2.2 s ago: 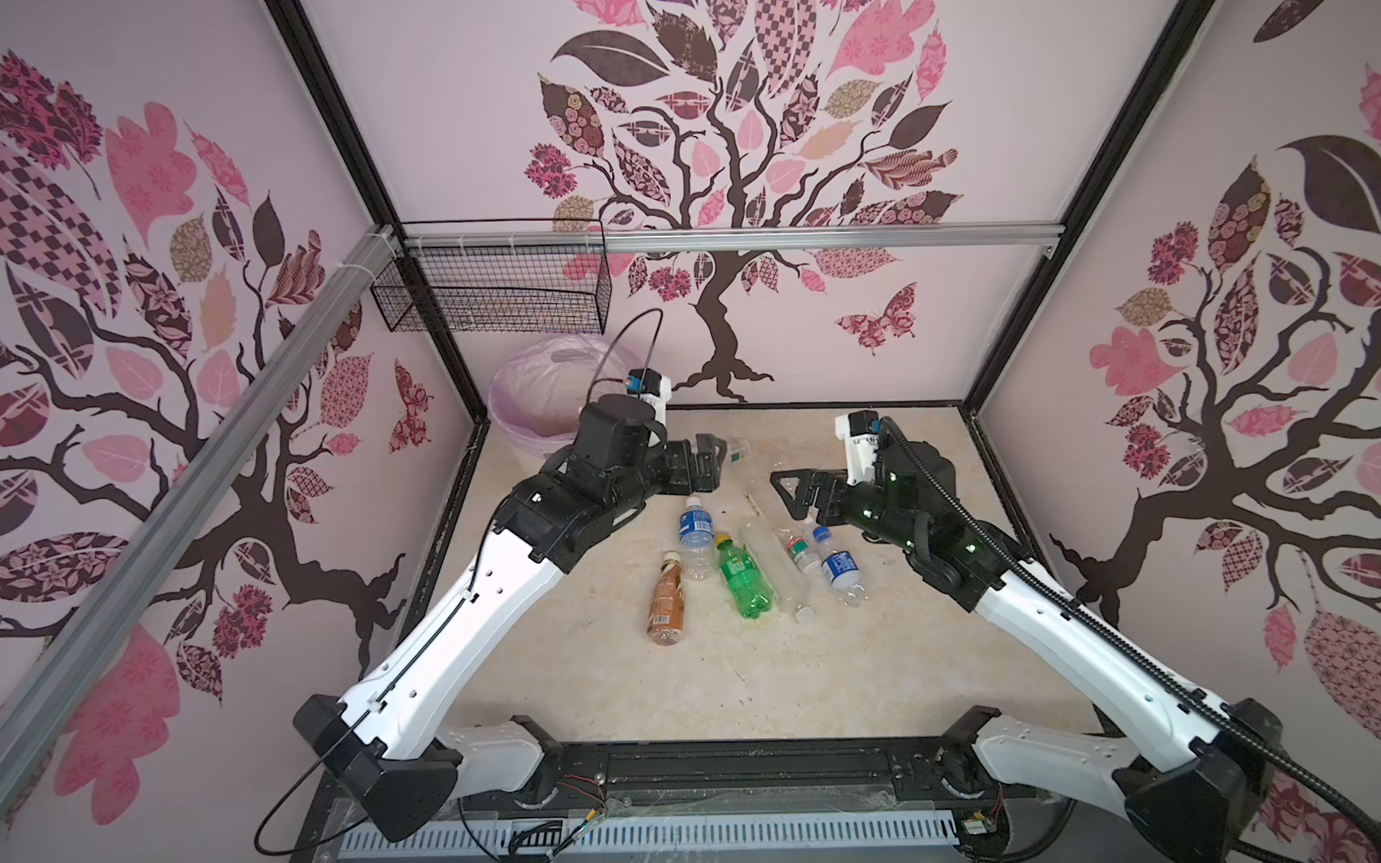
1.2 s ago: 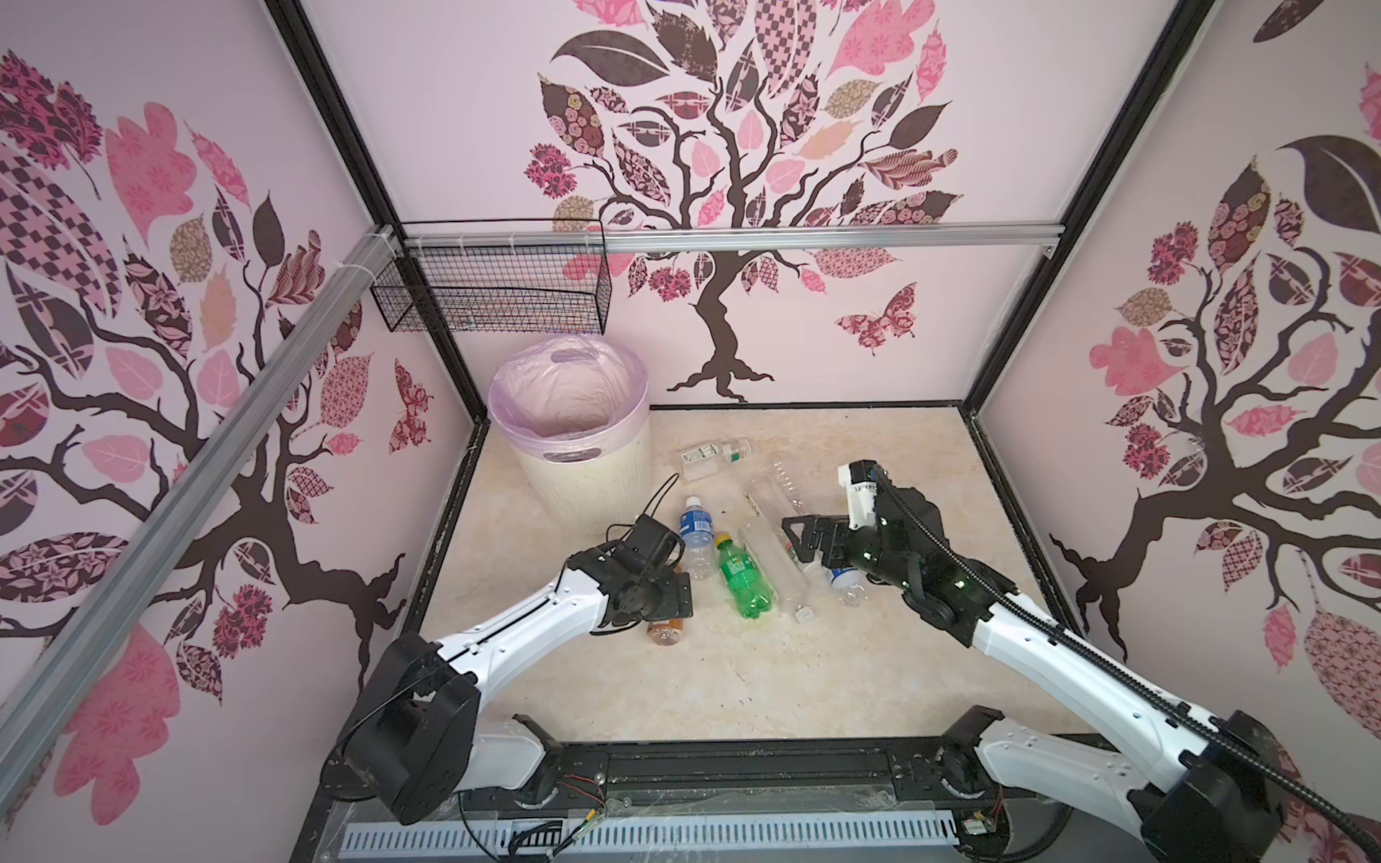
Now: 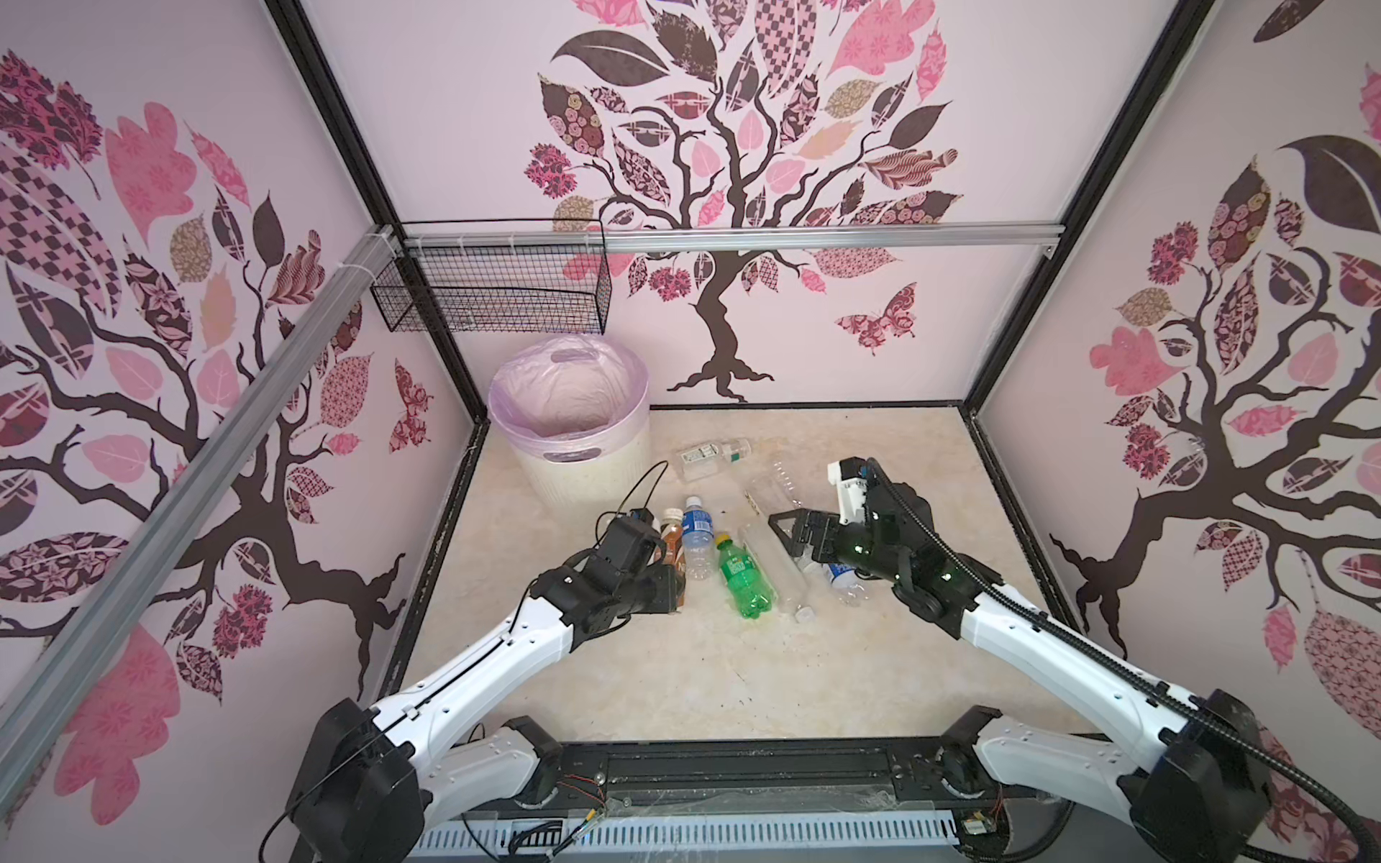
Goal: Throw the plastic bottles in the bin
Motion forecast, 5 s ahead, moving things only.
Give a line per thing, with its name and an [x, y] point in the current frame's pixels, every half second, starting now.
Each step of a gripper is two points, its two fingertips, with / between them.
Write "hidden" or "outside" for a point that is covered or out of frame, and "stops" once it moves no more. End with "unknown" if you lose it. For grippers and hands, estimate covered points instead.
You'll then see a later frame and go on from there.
brown drink bottle: [671, 561] [719, 550] [734, 551] [738, 551] [749, 542] [766, 477] [757, 442] [745, 419] [744, 410] [746, 403] [721, 389]
robot's left gripper: [657, 586]/[682, 586] [715, 563]/[738, 571] [723, 564]/[746, 572] [727, 560]/[750, 568] [698, 538]/[753, 545] [724, 523]/[774, 524] [728, 480]/[775, 480] [720, 429]/[765, 425] [719, 419]/[765, 416] [727, 408]/[757, 406] [712, 398]/[741, 395]
robot's right gripper: [769, 520]/[807, 523] [747, 491]/[776, 498] [741, 493]/[760, 499] [741, 496]/[752, 500] [758, 488]/[769, 494] [797, 427]/[797, 438] [795, 392]/[789, 405] [779, 381]/[772, 395] [784, 364]/[776, 379] [782, 355]/[774, 370] [782, 348]/[768, 381]

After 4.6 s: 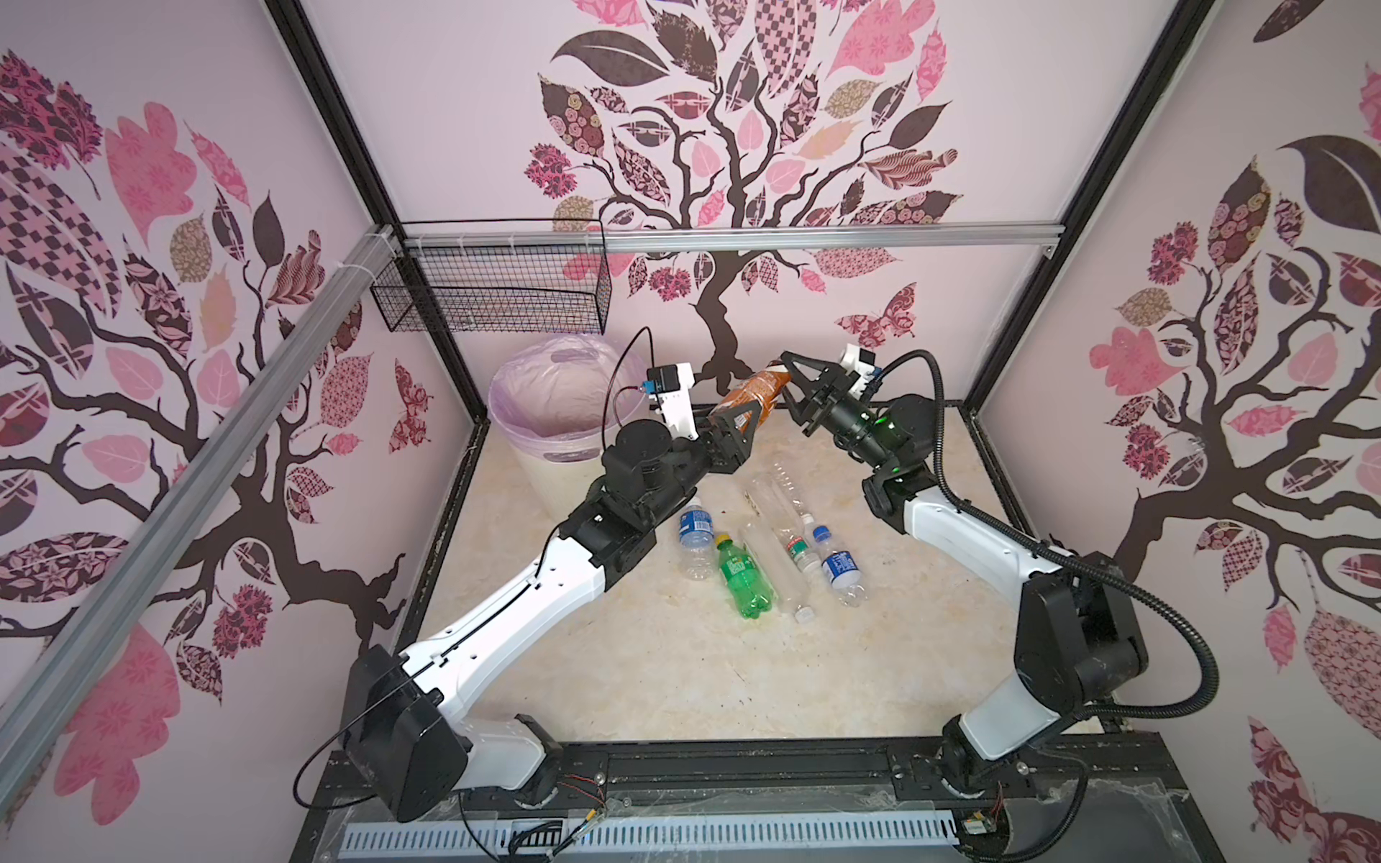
brown drink bottle: [747, 401] [714, 386] [583, 315] [542, 360] hidden hidden hidden hidden hidden hidden hidden
robot's left gripper: [730, 408]/[757, 406] [692, 394]/[721, 389] [560, 325]/[595, 317] [512, 358]/[561, 337] [536, 360]/[590, 340] [670, 421]/[724, 421] [705, 521]/[753, 519] [710, 545]/[755, 542] [707, 552]/[752, 549] [706, 555]/[752, 551] [704, 546]/[749, 538]
robot's right gripper: [782, 356]/[774, 371] [779, 346]/[766, 384] [778, 360]/[785, 388] [773, 373]/[784, 400] [772, 378]/[784, 404] [785, 429]/[814, 447] [824, 529]/[870, 544] [835, 564]/[878, 578] [836, 573]/[877, 583] stops

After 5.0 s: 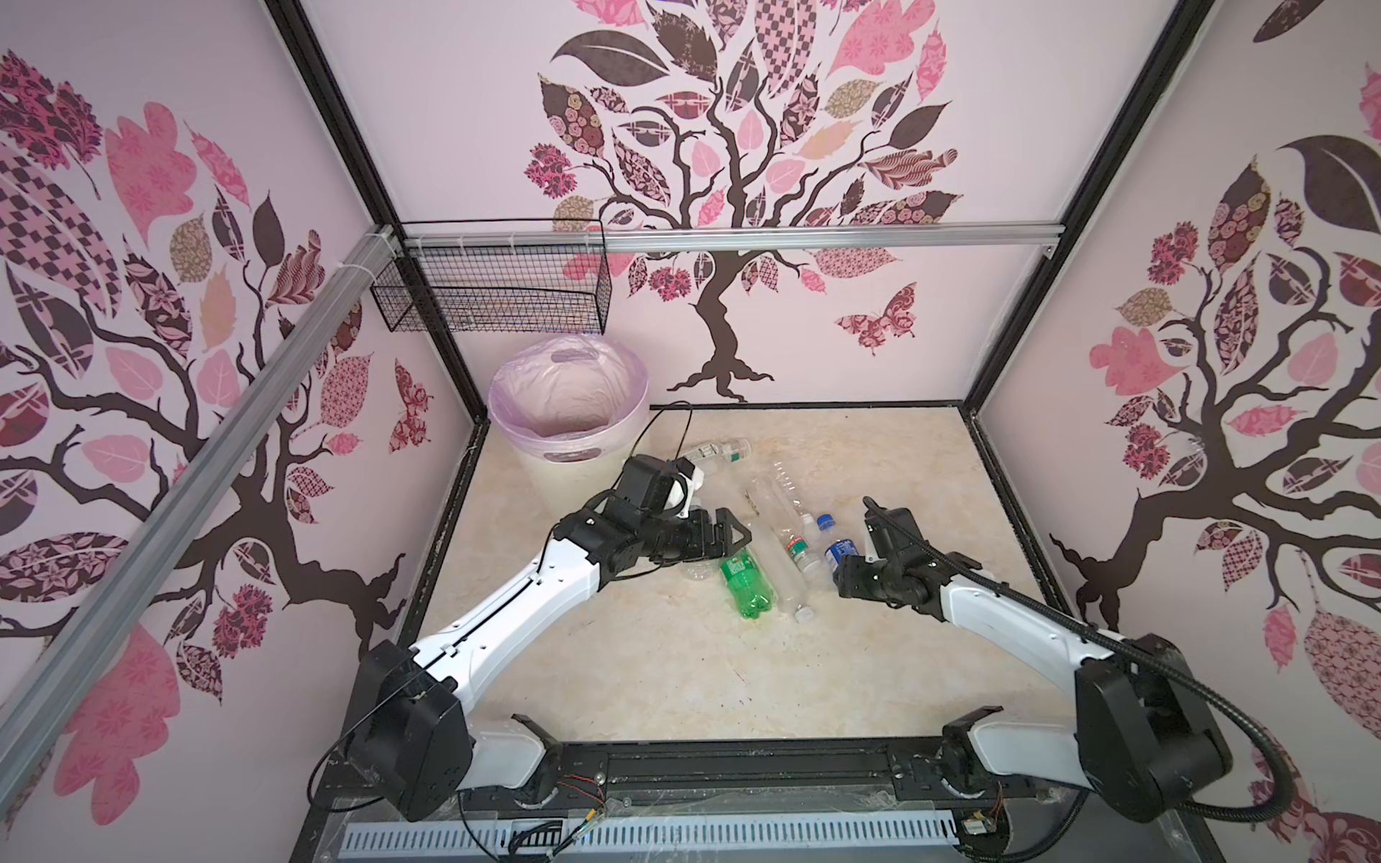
blue-label bottle with blue cap: [842, 557] [796, 494] [764, 490] [751, 472] [716, 427] [682, 382] [635, 374] [600, 397] [577, 410] hidden [576, 414]
robot's left gripper: [704, 546]/[749, 538] [714, 501]/[753, 484] [723, 475]/[761, 455] [740, 471]/[769, 457] [740, 462]/[764, 451] [681, 395]/[710, 386] [565, 350]/[602, 340] [496, 322]/[538, 305] [548, 367]/[601, 343] [642, 424]/[698, 416] [695, 509]/[747, 504]
robot's right gripper: [836, 577]/[867, 581] [790, 520]/[820, 520] [755, 509]/[782, 509] [747, 502]/[772, 501] [744, 503]/[781, 501] [759, 505]/[802, 501] [730, 452]/[771, 439] [711, 432]/[753, 418] [712, 441]/[754, 428] [733, 479]/[778, 469] [788, 569]/[834, 563]

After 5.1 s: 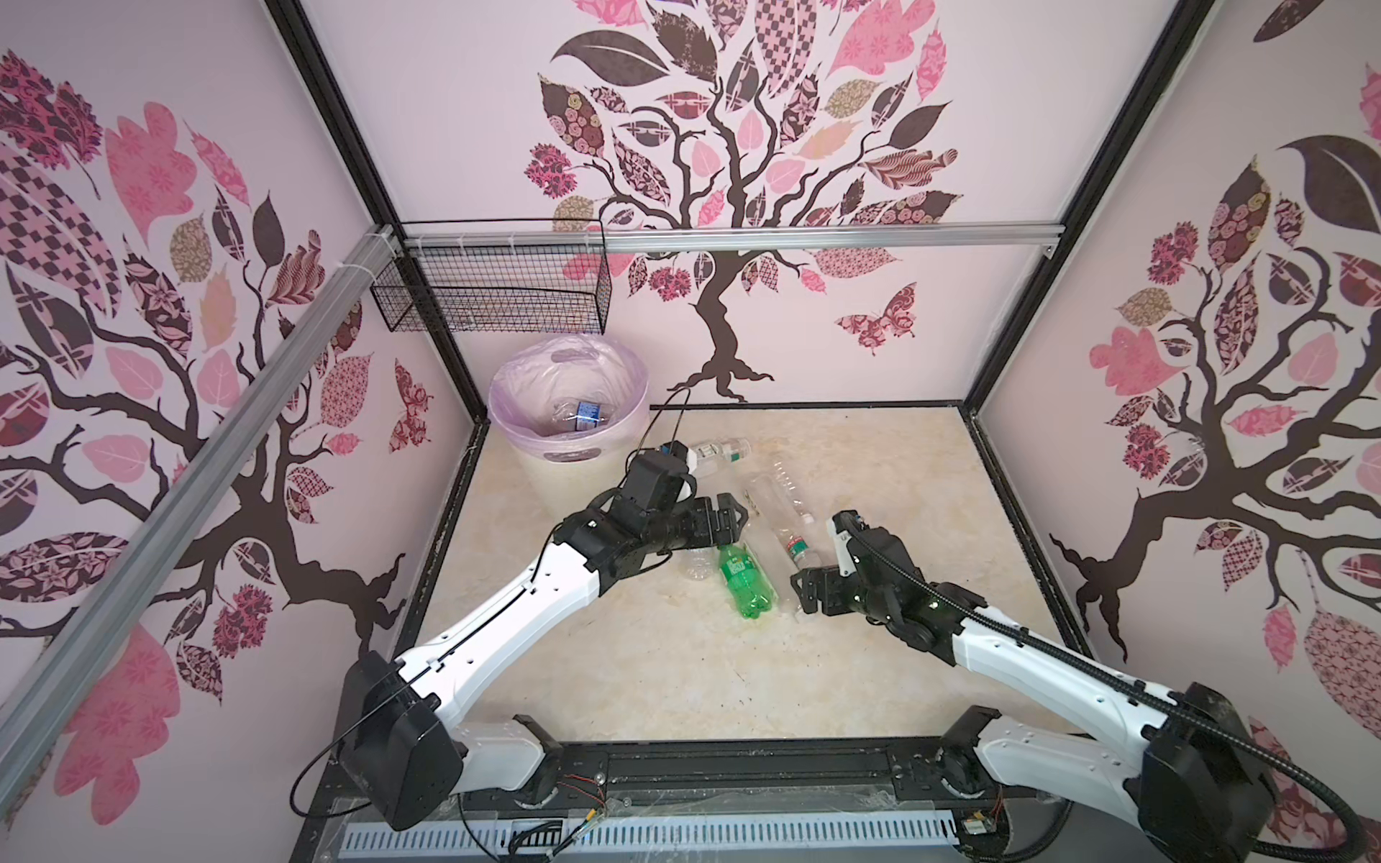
tall clear bottle: [777, 567] [777, 567] [776, 566] [775, 563] [775, 559] [773, 542] [760, 509] [747, 509] stops
robot's left gripper: [696, 522]/[746, 515] [695, 535]/[743, 525] [692, 544]/[740, 533] [688, 544]/[736, 532] [686, 542]/[733, 529] [684, 542]/[729, 527] [687, 519]/[732, 502] [702, 498]/[744, 477] [717, 494]/[751, 476] stops
robot's right gripper: [791, 581]/[837, 574] [784, 591]/[823, 586] [773, 592]/[809, 586] [767, 590]/[801, 584] [769, 588]/[797, 583] [765, 570]/[792, 564] [754, 546]/[781, 539] [746, 543]/[773, 536] [744, 543]/[771, 536] [749, 541]/[777, 535] [749, 535]/[787, 525]

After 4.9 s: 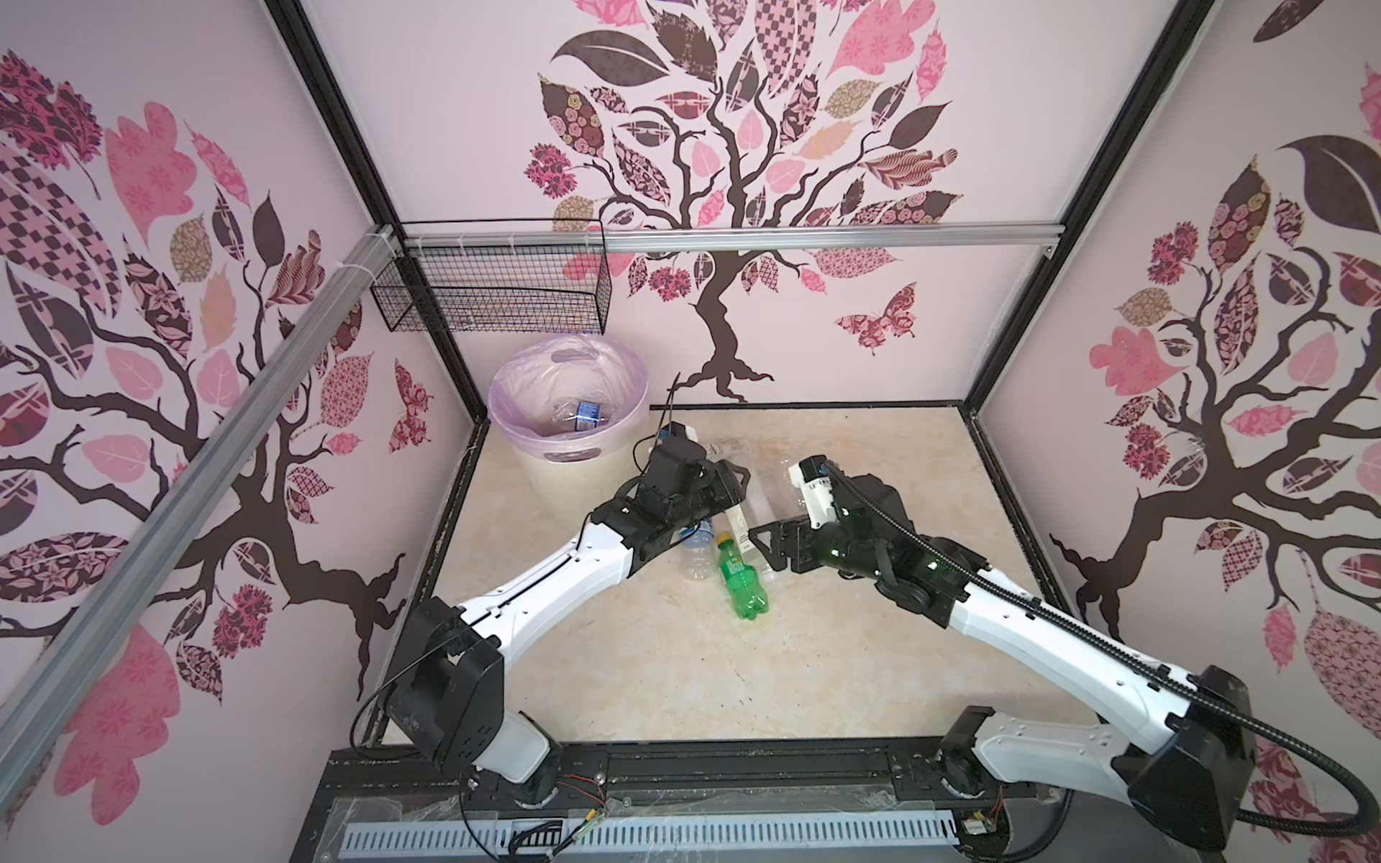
tall clear bottle: [744, 513] [727, 513] [703, 466] [612, 369] [527, 310] [558, 383] [569, 401] stops
robot's left gripper: [722, 486]/[746, 474] [703, 477]/[728, 466] [685, 447]/[710, 436] [579, 344]/[605, 328] [453, 268]/[484, 249] [511, 364]/[561, 334] [617, 395]/[673, 382] [650, 515]/[701, 504] [648, 560]/[693, 542] stops
robot's right gripper: [748, 535]/[784, 526] [756, 534]/[800, 521] [756, 532]/[801, 517] [727, 453]/[772, 440] [720, 465]/[764, 452] [718, 486]/[762, 473] [730, 507]/[774, 496] [756, 577]/[801, 567] [745, 605]/[785, 596] [732, 601]/[773, 591] [726, 592]/[758, 585]

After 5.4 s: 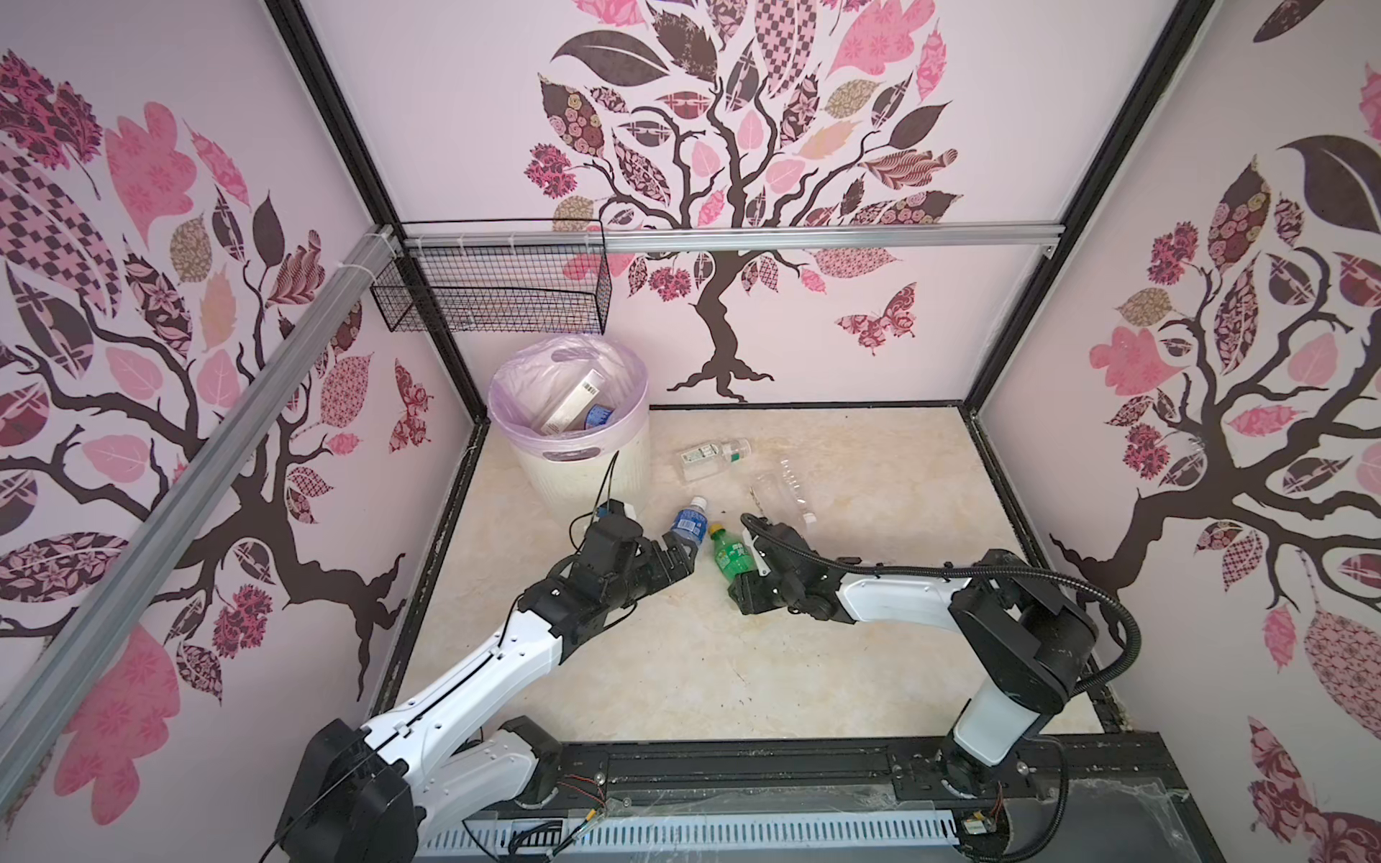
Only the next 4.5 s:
green soda bottle: [734, 561] [740, 542] [738, 539] [736, 536] [734, 533] [729, 531] [713, 491] [635, 395] [564, 315] hidden
robot's left gripper: [653, 571]/[696, 549] [671, 570]/[712, 545] [711, 537]/[749, 514] [715, 538]/[749, 516] [721, 533]/[745, 517] [709, 530]/[735, 517] [697, 487]/[727, 478] [623, 390]/[659, 385] [523, 277]/[571, 271] [543, 375]/[603, 366]
robot's right gripper: [730, 592]/[758, 585] [734, 573]/[762, 566] [733, 573]/[759, 566] [729, 567]/[755, 561] [727, 569]/[757, 561] [731, 567]/[768, 555] [737, 537]/[782, 521] [730, 476]/[776, 458] [717, 452]/[762, 432] [712, 470]/[757, 450]

